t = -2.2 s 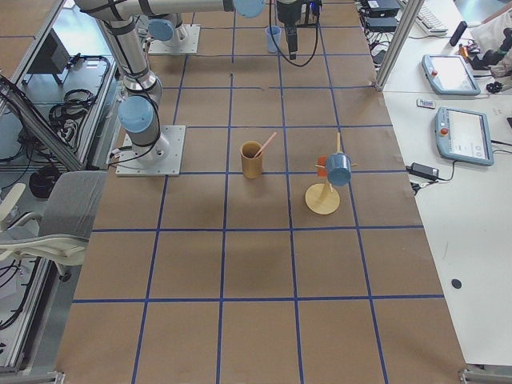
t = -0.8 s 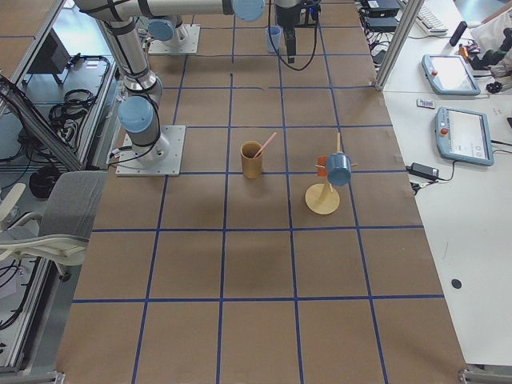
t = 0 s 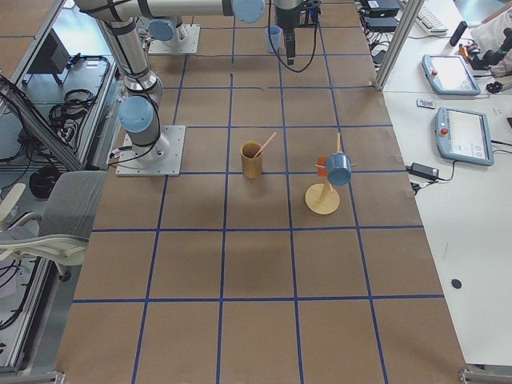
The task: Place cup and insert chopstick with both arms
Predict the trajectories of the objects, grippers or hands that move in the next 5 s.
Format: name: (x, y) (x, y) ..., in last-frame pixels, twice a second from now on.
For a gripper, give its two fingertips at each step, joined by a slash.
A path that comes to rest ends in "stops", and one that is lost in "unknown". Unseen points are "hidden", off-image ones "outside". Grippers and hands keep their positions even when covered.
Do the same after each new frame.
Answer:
robot's left gripper: outside outside/(275, 2) (275, 19)/(273, 29) (275, 28)/(272, 38) (276, 36)/(275, 39) (282, 36)/(282, 36) (285, 52)/(285, 53) (277, 70)/(277, 71) (277, 74)/(276, 75) (284, 47)/(279, 56) (278, 2)/(277, 12)
robot's right gripper: (289, 48)/(291, 64) (289, 49)/(291, 65) (289, 50)/(291, 65) (288, 50)/(290, 66) (286, 65)/(286, 82) (279, 93)/(278, 111) (271, 117)/(270, 135) (269, 128)/(271, 147) (273, 133)/(276, 152) stops

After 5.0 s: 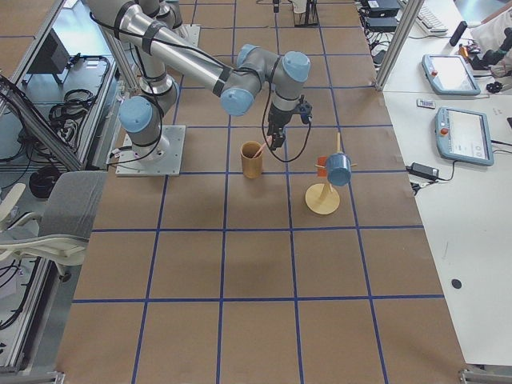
pink chopstick: (261, 150) (260, 150) (260, 150) (259, 146) (259, 136) (259, 126) (269, 96) (278, 65) (285, 42) (281, 49) (279, 56)
robot's left gripper: (278, 2)/(277, 12) outside stops
robot's right gripper: (270, 136)/(272, 150) (269, 137)/(271, 149) (269, 138)/(270, 145) (267, 138)/(268, 142) (266, 136)/(267, 138) (272, 110)/(272, 112) (281, 57)/(282, 59) (288, 26)/(289, 28) (289, 23)/(289, 24) (287, 32)/(287, 33) (283, 39)/(283, 40)

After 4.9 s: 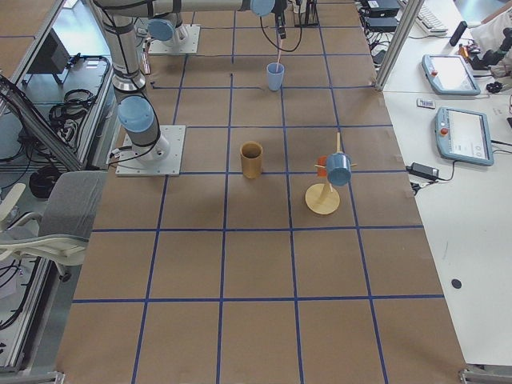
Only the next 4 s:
pink chopstick: (278, 54) (279, 60) (281, 64) stops
robot's right gripper: (284, 37)/(284, 38) (281, 42)/(281, 43) (282, 36)/(282, 45) (297, 25)/(298, 40) (290, 43)/(293, 58) (280, 48)/(282, 63) stops

